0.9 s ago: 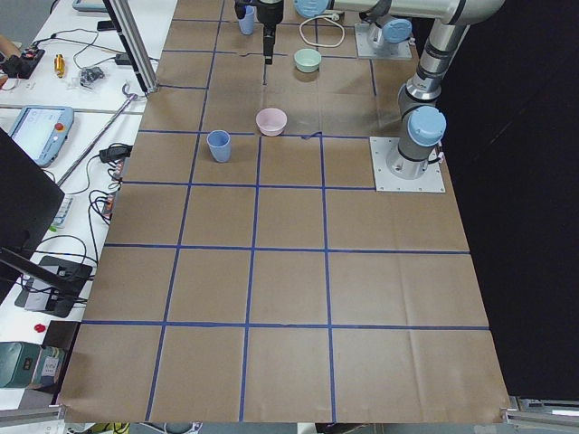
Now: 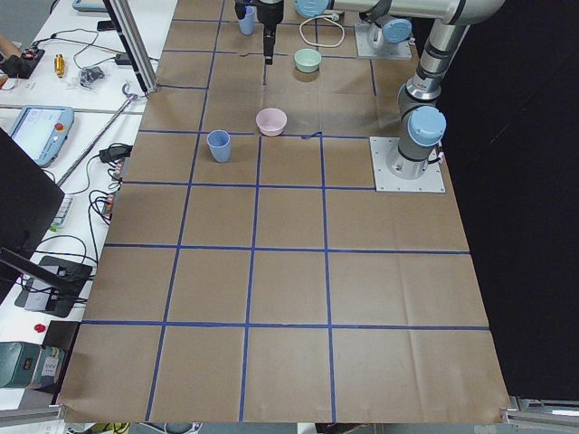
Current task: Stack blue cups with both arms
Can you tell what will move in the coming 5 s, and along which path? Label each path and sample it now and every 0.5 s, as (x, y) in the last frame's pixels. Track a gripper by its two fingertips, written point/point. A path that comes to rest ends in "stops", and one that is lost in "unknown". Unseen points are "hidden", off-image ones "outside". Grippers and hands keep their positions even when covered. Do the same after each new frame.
blue cup: (219, 146) (219, 146) (219, 146) (219, 146) (219, 146) (219, 146) (219, 146) (221, 125) (223, 102) (225, 80) (235, 80)
right gripper: (269, 64)/(269, 58) (266, 68)/(266, 62) (260, 77)/(260, 70) (244, 100)/(244, 94) (228, 124)/(228, 117) (219, 140)/(219, 134) (220, 144)/(220, 139) (222, 121)/(222, 117) (224, 97)/(224, 93) (226, 75)/(226, 71) (235, 74)/(235, 71)

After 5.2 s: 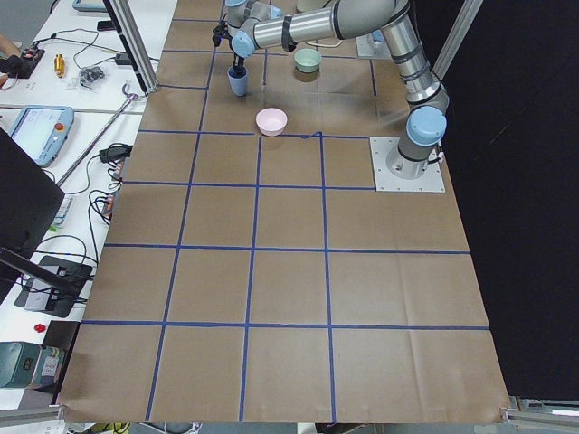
blue cup: hidden hidden hidden hidden (231, 32) (231, 40) (232, 53) (233, 65) (237, 70) stops
left gripper: outside outside outside outside (231, 23)/(231, 20) (231, 32)/(231, 29) (232, 44)/(232, 42) (232, 57)/(232, 54) (227, 52)/(227, 46) outside outside
right gripper: (238, 74)/(238, 71) (246, 66)/(246, 62) (254, 58)/(254, 53) (262, 53)/(262, 46) (269, 62)/(269, 55) (273, 64)/(273, 58) stops

